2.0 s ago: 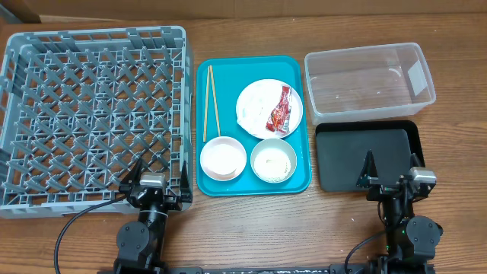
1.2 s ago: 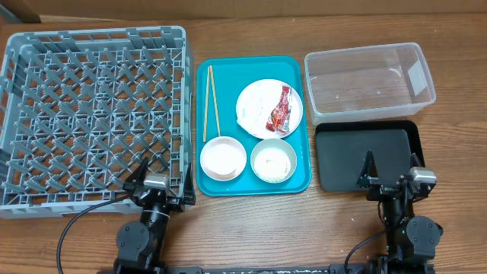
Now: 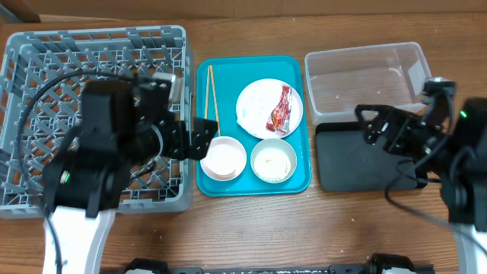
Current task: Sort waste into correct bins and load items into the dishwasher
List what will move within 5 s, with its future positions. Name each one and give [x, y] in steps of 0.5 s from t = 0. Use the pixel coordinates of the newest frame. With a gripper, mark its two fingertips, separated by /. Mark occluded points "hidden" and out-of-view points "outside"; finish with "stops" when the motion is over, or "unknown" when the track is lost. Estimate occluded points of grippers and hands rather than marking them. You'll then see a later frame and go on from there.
white cup: [223, 158] [223, 158] [224, 159] [226, 160] [238, 142] [256, 117] [240, 122] [231, 116] [194, 126] [158, 137] [147, 151]
robot's left gripper: [178, 118]/[217, 125] [160, 140]/[195, 126] [127, 161]/[166, 142] [125, 159]/[166, 141] [138, 146]/[177, 132] [206, 105]/[215, 102] [236, 116]/[233, 114] [237, 117]/[234, 115] [236, 116]/[235, 114] [152, 140]/[168, 127] [112, 182]/[133, 165]
robot's right gripper: [355, 111]/[386, 121] [279, 138]/[303, 140] [239, 150]/[257, 149] [233, 162]/[243, 160] [252, 137]/[252, 137] [272, 116]/[272, 116] [254, 114]/[254, 114] [254, 105]/[254, 105] [250, 108]/[260, 94] [280, 115]/[301, 116] [284, 117]/[308, 118]

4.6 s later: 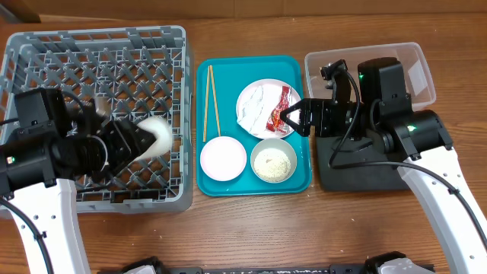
white cup: [151, 139] [146, 154] [142, 169] [137, 185] stops
white paper napkin: [254, 109] [254, 109] [254, 109] [254, 109] [254, 110] [255, 111] [275, 107] [307, 101] [326, 97] [326, 97] hidden
robot's left gripper: [131, 158]/[150, 142] [120, 184]/[140, 168] [121, 193]/[152, 169] [114, 140]/[149, 116] [101, 135]/[146, 120] [86, 156]/[138, 144] stops
robot's right gripper: [282, 117]/[305, 119] [284, 117]/[308, 118] [284, 117]/[308, 119] [268, 126]/[303, 124] [246, 99]/[267, 103] [256, 114]/[256, 115] [311, 70]/[311, 70] [302, 82]/[324, 88] [269, 103]/[290, 107] [283, 115]/[283, 115] [309, 73]/[309, 73]

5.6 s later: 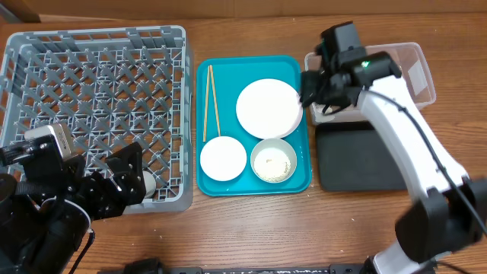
grey bowl: [273, 161] [273, 161] [273, 161] [287, 156] [305, 150] [322, 144] [344, 144] [353, 137] [353, 132] [337, 137] [289, 159]
white rice: [272, 164] [272, 164] [272, 164] [288, 160] [308, 155] [328, 151] [350, 156] [354, 161] stops
robot's right gripper: [301, 93]/[323, 96] [248, 153]/[259, 152] [250, 160]/[261, 162] [256, 164]/[261, 165] [261, 160]/[261, 160] [304, 141]/[305, 141] [340, 140]/[340, 140] [360, 133]/[360, 133] [361, 130]/[361, 130] [344, 128]/[344, 128] [268, 166]/[269, 166]

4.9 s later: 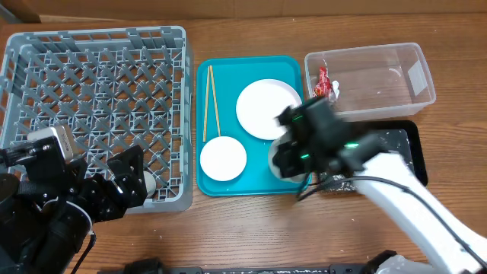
grey bowl: [289, 159] hidden hidden [272, 163] stops
robot's left gripper: [89, 162]/[140, 149] [89, 162]/[140, 149] [89, 162]/[140, 149] [89, 162]/[140, 149] [89, 162]/[140, 149] [88, 162]/[139, 149] [88, 162]/[139, 149] [88, 162]/[139, 149] [98, 169]/[147, 156] [169, 148]/[201, 142] [227, 148]/[248, 149]
robot's right gripper: [277, 163]/[277, 163] [256, 171]/[273, 165] [257, 122]/[288, 117] [274, 120]/[319, 115] [349, 124]/[401, 120] [395, 140]/[442, 150] [382, 148]/[422, 157] stops

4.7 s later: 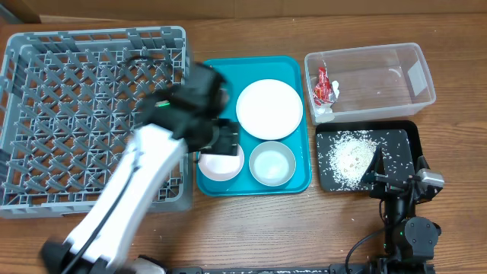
pink bowl: [221, 158] [221, 158] [220, 157] [206, 144] [171, 126] [133, 123] [91, 124] [49, 126] [37, 122] [33, 117] [39, 113]
robot's left gripper: [204, 144]/[234, 145] [232, 150]/[252, 150] [239, 155]/[246, 155] [240, 152]/[240, 152] [177, 116]/[178, 116] [146, 108]/[146, 108] [99, 100]/[99, 100] [47, 122]/[47, 122] [32, 126]/[32, 126] [36, 116]/[36, 116] [43, 105]/[43, 105]

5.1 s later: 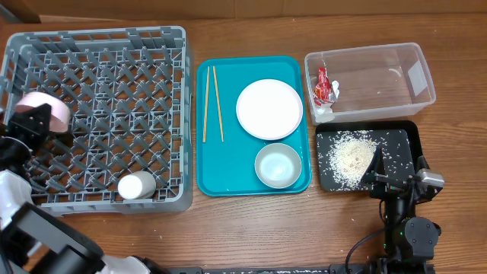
pink bowl: [43, 112] [68, 116] stops
robot's left gripper: [50, 107]/[50, 107] [59, 114]/[59, 112] [57, 122]/[57, 116] [73, 136]/[86, 124] [71, 144]/[88, 130] [56, 145]/[64, 127] [75, 141]/[76, 137] [46, 137]/[60, 124] [35, 149]/[47, 134] [49, 139]/[55, 132] [50, 138]/[50, 138]

